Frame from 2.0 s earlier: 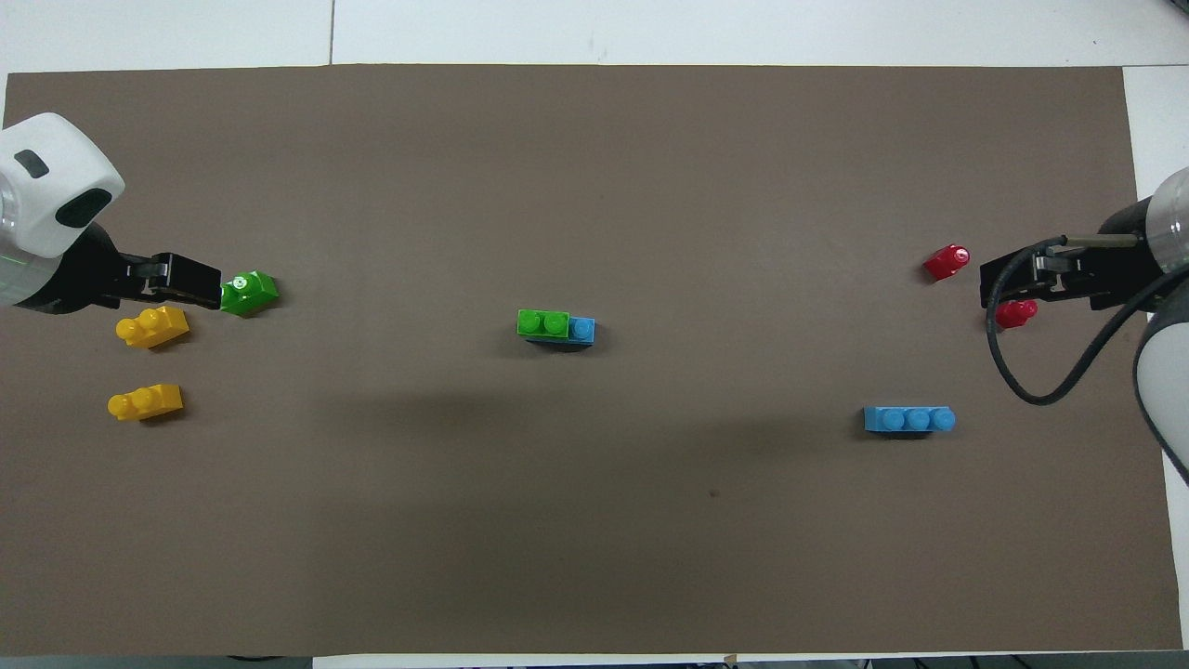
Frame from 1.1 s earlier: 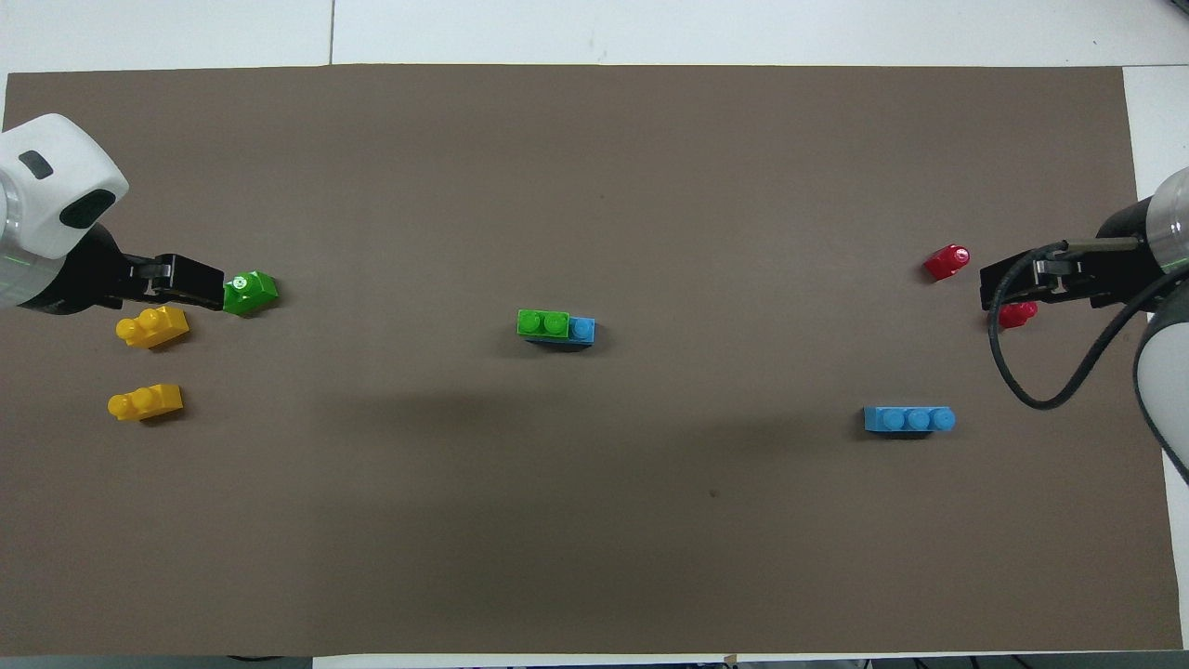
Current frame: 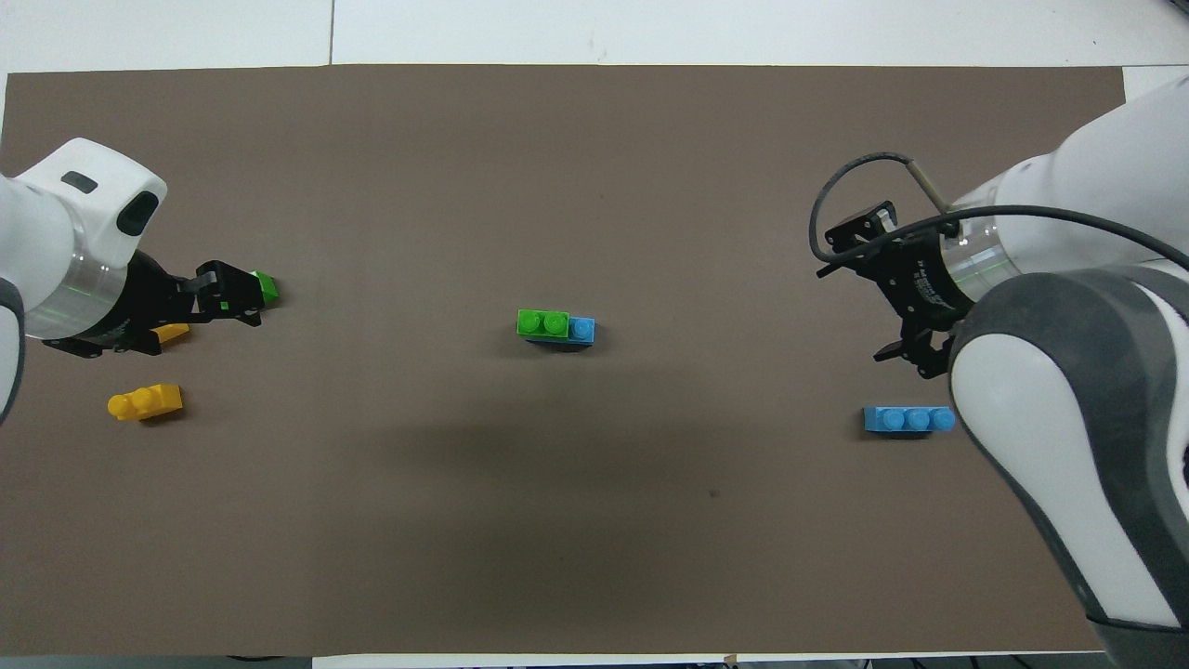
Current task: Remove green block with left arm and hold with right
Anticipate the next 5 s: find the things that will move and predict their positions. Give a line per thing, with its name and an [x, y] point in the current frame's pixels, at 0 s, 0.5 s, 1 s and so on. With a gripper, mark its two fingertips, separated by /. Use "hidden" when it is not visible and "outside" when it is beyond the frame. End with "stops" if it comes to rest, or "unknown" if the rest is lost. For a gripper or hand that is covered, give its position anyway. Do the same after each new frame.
robot's left gripper: [244, 314]/[150, 340] [280, 306]/[196, 355] [291, 297]/[220, 360] [339, 289]/[286, 365] [378, 279]/[339, 357] [412, 258]/[386, 335] [458, 235]/[446, 310] [499, 254]/[496, 327] [520, 286]/[518, 355] [525, 292]/[526, 360] [527, 294]/[528, 361]
robot's right gripper: [882, 349]/[828, 273] [736, 347]/[716, 268] [656, 353]/[650, 276] [627, 352]/[621, 279] [617, 362]/[611, 292] [601, 369]/[595, 302] [586, 366]/[583, 301] [586, 365]/[583, 301] [587, 367]/[585, 303] stops

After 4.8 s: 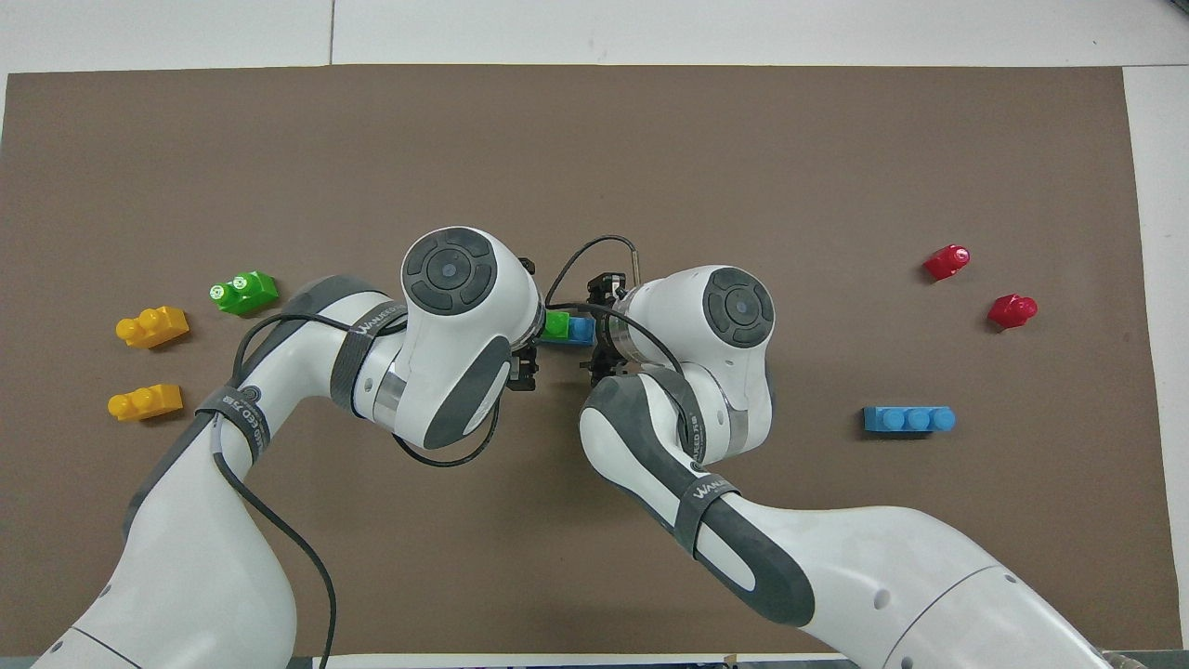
green two-stud block: [542, 325] [544, 328] [544, 332] [527, 330] [457, 333] [357, 359] [250, 388] [219, 392] [242, 388] [253, 392] [256, 394]
long blue block: [557, 331] [558, 331] [559, 334] [558, 330] [559, 326] [627, 280] [757, 249] [848, 274] [875, 303] stops
robot's left gripper: [527, 295]/[528, 362] [532, 306]/[532, 353] [534, 316]/[534, 347] [524, 308]/[524, 333] [460, 311]/[454, 337] [369, 337]/[354, 361] [253, 370]/[228, 385] [219, 368]/[192, 374] [253, 372]/[229, 377] [266, 383]/[238, 389] [278, 374]/[212, 388]
robot's right gripper: [585, 361]/[583, 310] [583, 345]/[582, 321] [583, 344]/[582, 321] [583, 342]/[581, 319] [584, 341]/[583, 317] [629, 292]/[627, 267] [790, 248]/[785, 222] [881, 292]/[874, 268] [893, 311]/[887, 288] stops

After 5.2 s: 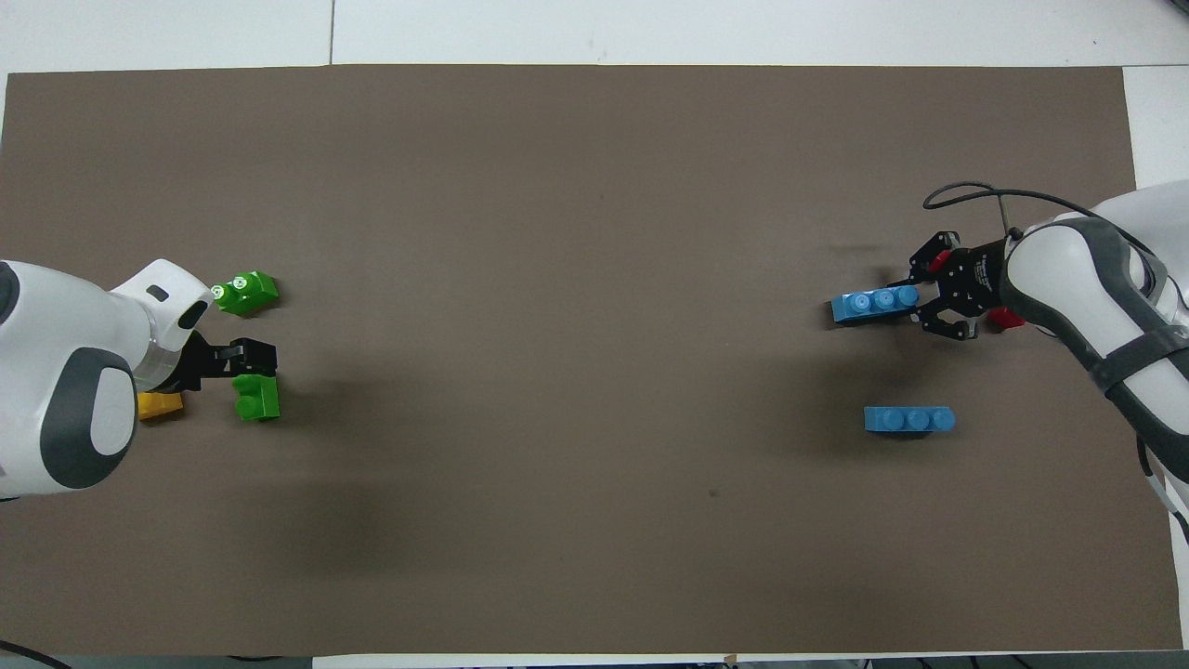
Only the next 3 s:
robot's left gripper: [264, 366]/[195, 380] [213, 332]/[129, 345] [200, 335]/[105, 347] [293, 324]/[195, 321] [192, 295]/[96, 307] [167, 273]/[72, 288] [170, 275]/[75, 290]
robot's right gripper: [894, 312]/[890, 289] [907, 321]/[896, 265] [960, 291]/[944, 217] [1013, 255]/[969, 179] [1035, 274]/[946, 245] [1062, 261]/[968, 257] [1067, 263]/[973, 260]

